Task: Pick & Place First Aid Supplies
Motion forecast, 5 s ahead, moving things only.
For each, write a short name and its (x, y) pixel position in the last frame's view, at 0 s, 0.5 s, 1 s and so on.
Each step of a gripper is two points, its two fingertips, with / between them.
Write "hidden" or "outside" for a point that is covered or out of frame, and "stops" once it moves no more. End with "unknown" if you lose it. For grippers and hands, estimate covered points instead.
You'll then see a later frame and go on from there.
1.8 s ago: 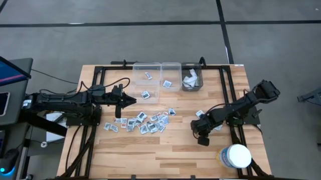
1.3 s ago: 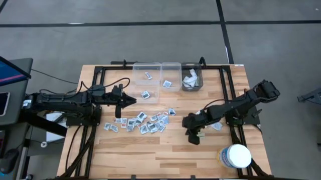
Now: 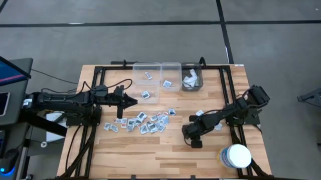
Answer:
robot's left gripper: (138, 101)/(138, 103) (138, 101)/(138, 103) (138, 101)/(138, 103) (138, 104)/(138, 106) (140, 108)/(140, 109) (140, 107)/(140, 109) (140, 108)/(140, 110) (140, 106)/(140, 108) (140, 103)/(141, 105) stops
robot's right gripper: (192, 137)/(191, 134) (184, 127)/(184, 127) (168, 94)/(168, 94) (176, 69)/(176, 69) (186, 67)/(186, 67) (188, 69)/(189, 68) (189, 73)/(191, 71) (179, 97)/(179, 95) (195, 114)/(196, 112) (204, 119)/(205, 117) (203, 123)/(205, 121)

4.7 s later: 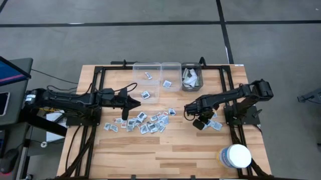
robot's right gripper: (206, 121)/(207, 119) (204, 123)/(206, 120) (202, 122)/(204, 120) (207, 123)/(207, 123) (204, 120)/(204, 120) (206, 122)/(207, 120) (204, 128)/(208, 121) (208, 125)/(210, 121) (203, 123)/(203, 123) (205, 125)/(207, 122) (207, 126)/(210, 122)

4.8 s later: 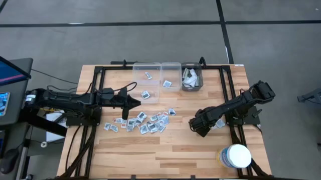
robot's left gripper: (141, 102)/(141, 104) (141, 102)/(141, 104) (141, 102)/(141, 104) (141, 102)/(141, 104) (141, 103)/(141, 104) (141, 103)/(141, 104) (141, 103)/(141, 104) (141, 103)/(141, 104) (141, 102)/(141, 104) (136, 98)/(136, 100) (136, 99)/(136, 100)
robot's right gripper: (207, 126)/(211, 122) (208, 124)/(209, 124) (206, 122)/(206, 122) (205, 125)/(208, 122) (207, 126)/(213, 121) (206, 126)/(212, 122) (208, 124)/(209, 123) (205, 123)/(205, 123) (197, 116)/(197, 116) (177, 107)/(177, 107) (167, 81)/(167, 81)

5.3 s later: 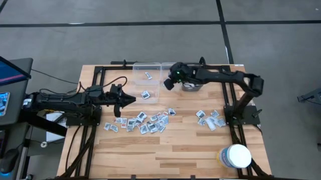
robot's right gripper: (169, 76)/(169, 76) (166, 78)/(168, 76) (169, 90)/(171, 87) (185, 110)/(186, 108) (194, 111)/(196, 110) (196, 115)/(197, 113) (196, 116)/(198, 114) (197, 119)/(198, 118) (187, 115)/(187, 115) (193, 114)/(195, 112) (197, 117)/(200, 114)

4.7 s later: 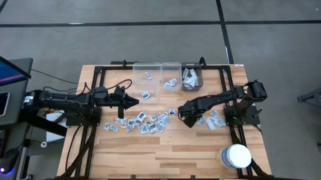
small white printed packet: hidden hidden hidden (150, 101) (148, 100) (148, 100) (148, 100) (149, 100) (149, 91) (145, 85) (140, 91)
robot's left gripper: (139, 101)/(139, 103) (139, 101)/(139, 102) (139, 101)/(139, 102) (140, 100)/(140, 103) (146, 96)/(146, 103) (148, 98)/(147, 104) (147, 100)/(147, 101) (147, 101)/(147, 101) (148, 92)/(148, 92) (143, 86)/(143, 87) (141, 85)/(143, 87)
robot's right gripper: (194, 116)/(197, 113) (198, 117)/(199, 116) (182, 112)/(182, 112) (159, 103)/(159, 103) (152, 102)/(152, 102) (152, 100)/(152, 100) (151, 100)/(151, 100) (152, 102)/(152, 96) (163, 102)/(165, 94) (165, 105)/(168, 98) (166, 106)/(169, 100)

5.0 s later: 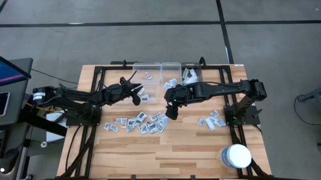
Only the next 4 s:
small blue-and-white packet: (202, 122) (202, 122) (202, 122) hidden hidden hidden (159, 116) (157, 114) (154, 108)
robot's left gripper: (141, 85)/(143, 87) (143, 88)/(144, 90) (144, 90)/(145, 93) (144, 90)/(145, 93) (144, 90)/(145, 93) (144, 91)/(146, 94) (148, 100)/(148, 103) (149, 101)/(149, 104) (149, 103)/(148, 106)
robot's right gripper: (166, 106)/(169, 100) (187, 114)/(188, 108) (193, 122)/(195, 116) (200, 125)/(202, 119) (196, 126)/(196, 126) (175, 125)/(175, 125) (162, 121)/(161, 120) (157, 116)/(156, 114) (153, 112)/(153, 110)

